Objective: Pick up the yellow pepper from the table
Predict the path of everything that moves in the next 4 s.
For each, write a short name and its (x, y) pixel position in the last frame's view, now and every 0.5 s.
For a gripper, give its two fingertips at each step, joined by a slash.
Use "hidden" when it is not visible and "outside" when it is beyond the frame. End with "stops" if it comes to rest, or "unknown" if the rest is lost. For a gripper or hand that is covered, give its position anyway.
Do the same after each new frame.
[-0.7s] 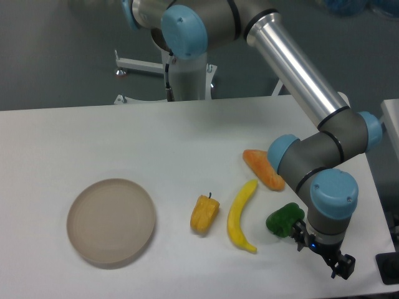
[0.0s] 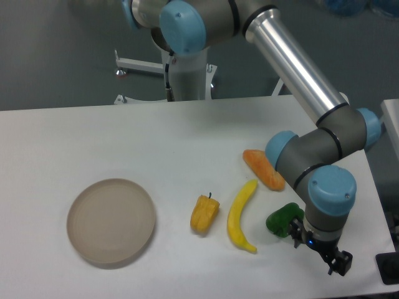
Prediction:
yellow bell pepper: (204, 214) (204, 214) (204, 214) (204, 214) (204, 214) (204, 214) (206, 214) (211, 213) (240, 198)
gripper: (333, 273)/(301, 248) (313, 235)/(281, 213) (269, 200)/(236, 184) (229, 209)/(198, 193) (220, 211)/(191, 195) (219, 212)/(191, 196) (215, 211)/(198, 200) (220, 211)/(206, 201) (253, 196)/(238, 186)

